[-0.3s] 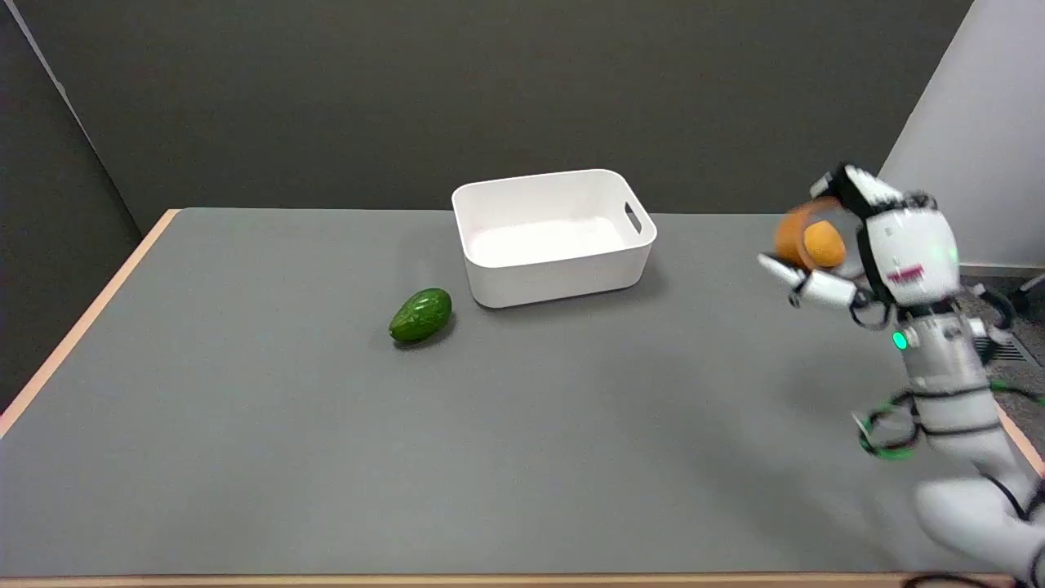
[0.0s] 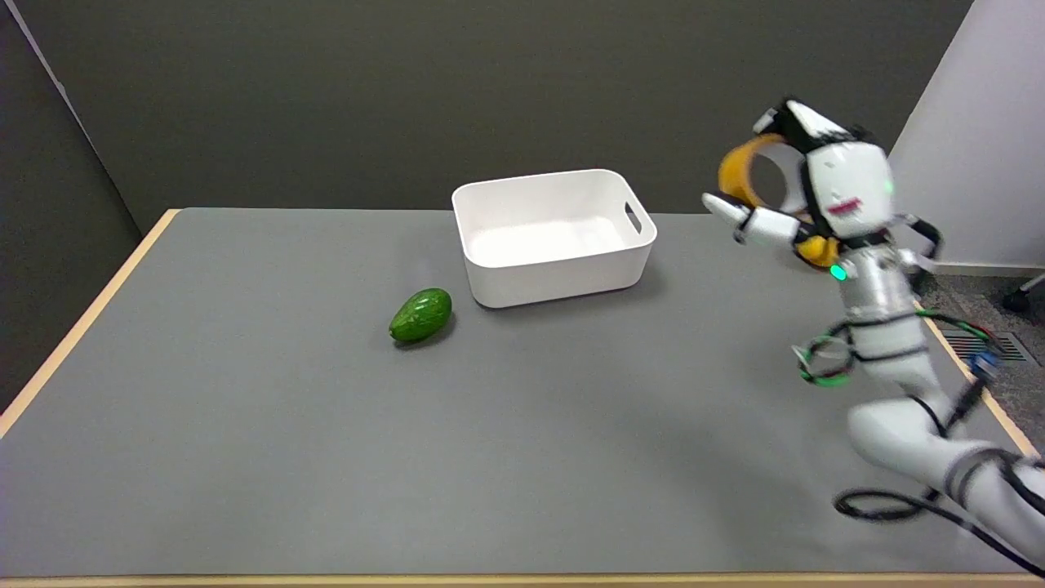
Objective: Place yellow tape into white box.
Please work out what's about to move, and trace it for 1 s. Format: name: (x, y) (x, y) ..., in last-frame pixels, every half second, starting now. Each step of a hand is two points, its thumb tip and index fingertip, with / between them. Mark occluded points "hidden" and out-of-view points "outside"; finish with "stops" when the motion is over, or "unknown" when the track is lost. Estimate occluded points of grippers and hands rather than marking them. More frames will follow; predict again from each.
yellow tape roll: (761, 175) (642, 165) (545, 170)
white five-fingered robot hand: (705, 199)/(756, 131) (598, 186)/(633, 131) (505, 196)/(534, 140)

